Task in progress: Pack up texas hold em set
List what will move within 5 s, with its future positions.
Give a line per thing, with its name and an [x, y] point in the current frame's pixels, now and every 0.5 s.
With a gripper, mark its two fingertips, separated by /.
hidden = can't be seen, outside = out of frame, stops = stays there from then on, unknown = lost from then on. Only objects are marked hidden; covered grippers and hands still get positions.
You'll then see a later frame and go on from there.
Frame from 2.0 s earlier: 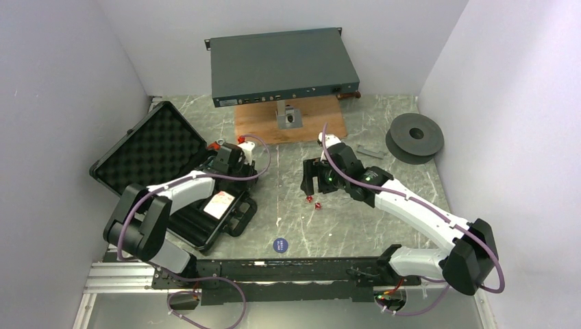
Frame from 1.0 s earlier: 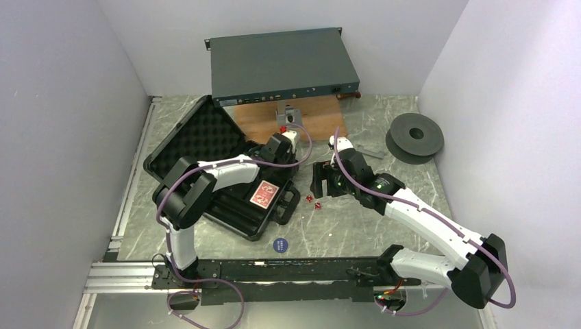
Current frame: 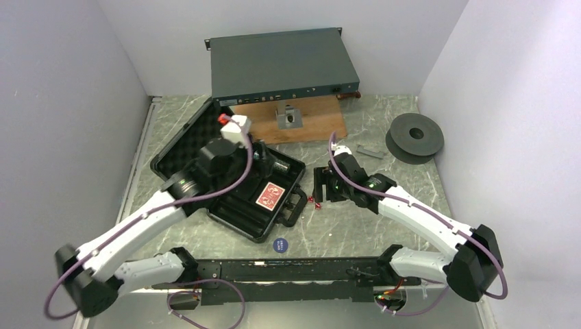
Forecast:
red die: [310, 199] [310, 199] [310, 199] [311, 199] [311, 197] [311, 195] hidden hidden [270, 172] stops
robot's left gripper: [250, 154]/[274, 158] [182, 178]/[212, 179] [185, 186]/[215, 188] stops
robot's right gripper: [314, 194]/[335, 191] [310, 197]/[325, 196] [308, 196]/[319, 195] [309, 196]/[318, 195] [310, 197]/[314, 196] [309, 182]/[313, 182] [291, 161]/[296, 161] [280, 169]/[284, 169] [270, 169]/[274, 168] [266, 169]/[270, 169] [263, 171]/[273, 170]

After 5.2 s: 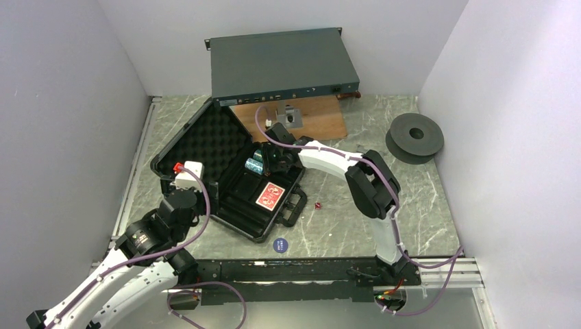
robot's right gripper: [263, 171]/[273, 170] [268, 162]/[287, 158] [300, 191]/[321, 188] [311, 205]/[328, 204] [312, 205]/[324, 204] [313, 206]/[322, 205] [315, 207]/[321, 206] [319, 205]/[323, 205] [305, 178]/[310, 178] [285, 172]/[290, 171] [277, 171]/[281, 170]

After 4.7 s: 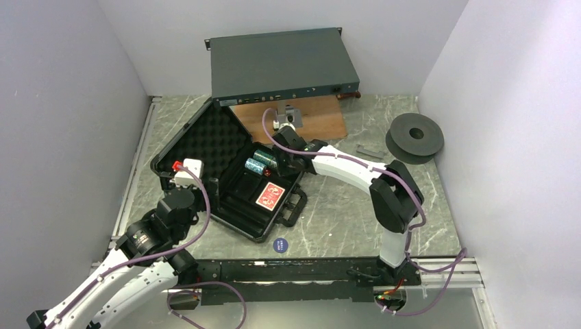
robot's left gripper: [185, 181]/[215, 185] [184, 181]/[215, 185] [184, 182]/[215, 186] [184, 182]/[215, 186] [184, 182]/[215, 185] [184, 182]/[214, 186] [188, 183]/[218, 188] [195, 183]/[224, 191] [194, 183]/[223, 191] [179, 185]/[210, 188] [155, 190]/[187, 184]
robot's right gripper: [280, 171]/[284, 170] [277, 173]/[281, 172] [275, 173]/[279, 172] [271, 174]/[283, 171] [268, 167]/[287, 163] [271, 175]/[296, 166] [285, 166]/[313, 161] [277, 204]/[302, 193] [270, 242]/[293, 225] [271, 257]/[292, 240] [272, 249]/[289, 237]

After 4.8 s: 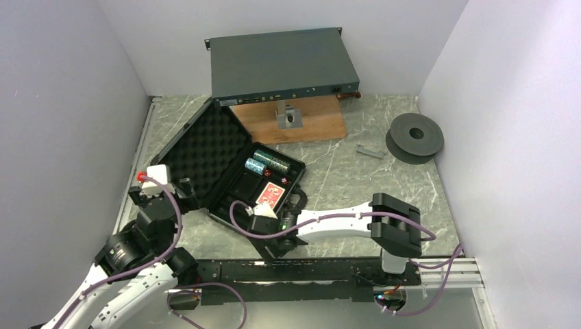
blue round blind button: hidden hidden [281, 245] [281, 246] [281, 246] [282, 246] [290, 245] [294, 242] [295, 235] hidden hidden
robot's right gripper: [271, 257]/[289, 241] [272, 249]/[288, 238] [273, 250]/[287, 240] [273, 252]/[285, 242] [274, 251]/[285, 242] [276, 250]/[287, 241] [285, 248]/[295, 240] [290, 246]/[300, 237] [289, 237]/[300, 229] [283, 214]/[295, 206] [266, 195]/[278, 187]

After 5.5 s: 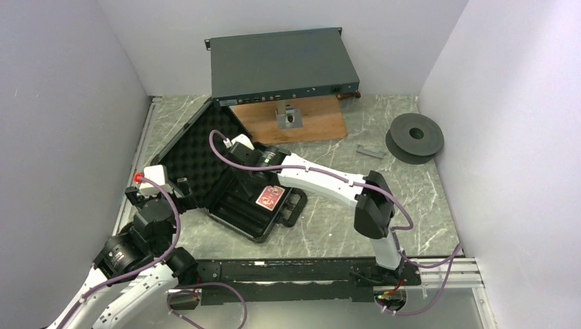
robot's left gripper: [155, 189]/[188, 183] [155, 188]/[188, 183] [155, 188]/[188, 182] [156, 188]/[189, 182] [163, 186]/[195, 183] [175, 185]/[206, 185] [166, 167]/[198, 165] [154, 138]/[187, 136] [123, 129]/[152, 116] [126, 119]/[151, 104] [140, 135]/[163, 120]
robot's right gripper: [253, 188]/[264, 180] [247, 183]/[255, 178] [243, 183]/[251, 179] [248, 186]/[258, 179] [256, 192]/[271, 182] [282, 188]/[299, 180] [286, 195]/[305, 188] [285, 197]/[306, 189] [289, 197]/[309, 190] [293, 201]/[313, 195] [298, 204]/[318, 197]

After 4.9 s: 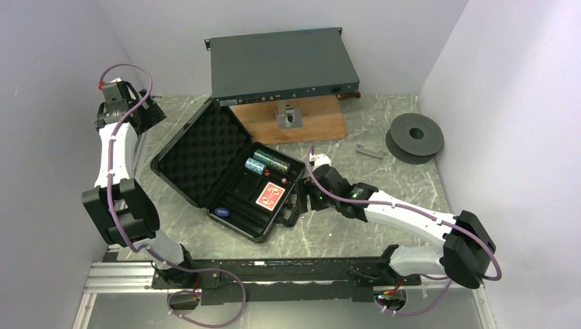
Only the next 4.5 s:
black poker case: [228, 171] [228, 171] [229, 171] [230, 171] [233, 172] [239, 174] [242, 175] [246, 177] [249, 181] [251, 185]
robot's left gripper: [138, 133]/[161, 118] [150, 148]/[168, 135] [169, 149]/[179, 142] [169, 148]/[180, 142] [172, 148]/[183, 142] [181, 155]/[193, 150] [187, 156]/[200, 152] [194, 157]/[207, 155] [208, 163]/[221, 162] [220, 171]/[232, 171]
robot's right gripper: [297, 203]/[318, 197] [299, 204]/[319, 198] [299, 205]/[319, 199] [294, 203]/[314, 197] [270, 184]/[280, 181] [228, 164]/[237, 162] [220, 165]/[230, 164] [224, 167]/[233, 165] [238, 180]/[248, 178] [260, 203]/[270, 201]

